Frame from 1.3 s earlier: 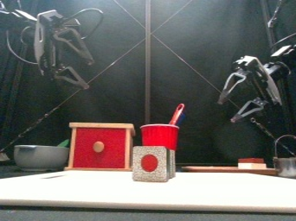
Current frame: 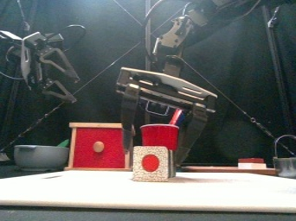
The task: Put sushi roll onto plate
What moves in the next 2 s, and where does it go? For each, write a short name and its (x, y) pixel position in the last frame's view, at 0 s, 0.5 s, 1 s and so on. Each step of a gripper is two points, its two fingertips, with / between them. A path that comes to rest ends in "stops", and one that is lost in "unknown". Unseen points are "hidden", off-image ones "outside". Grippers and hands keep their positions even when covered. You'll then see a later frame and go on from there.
toy sushi roll with red dot: (154, 163) (168, 164) (196, 154) (226, 149) (228, 161)
robot's left gripper: (76, 96)/(78, 79) (76, 92)/(78, 74) (75, 93)/(79, 73) stops
robot's right gripper: (135, 145)/(177, 155) (139, 161)/(180, 168) (195, 135)/(219, 135) (205, 155)/(222, 154) (208, 158)/(230, 156)

